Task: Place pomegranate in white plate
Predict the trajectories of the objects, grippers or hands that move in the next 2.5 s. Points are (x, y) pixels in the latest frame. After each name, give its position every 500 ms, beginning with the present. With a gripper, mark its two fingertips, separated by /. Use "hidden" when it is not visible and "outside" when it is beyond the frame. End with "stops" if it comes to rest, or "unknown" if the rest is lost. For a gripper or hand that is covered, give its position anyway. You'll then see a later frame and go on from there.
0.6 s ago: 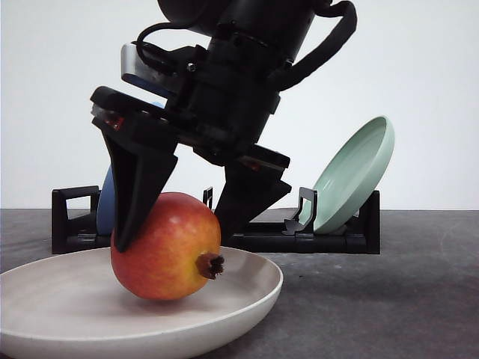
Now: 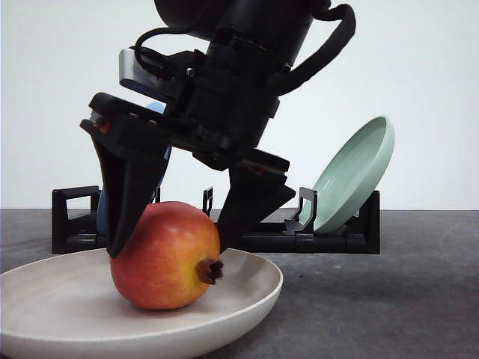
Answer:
robot's right gripper: (104, 258)/(188, 265) (116, 143)/(189, 167) (282, 111)/(334, 137) (399, 134)/(455, 155) (424, 139)/(427, 140) (422, 136)/(425, 137)

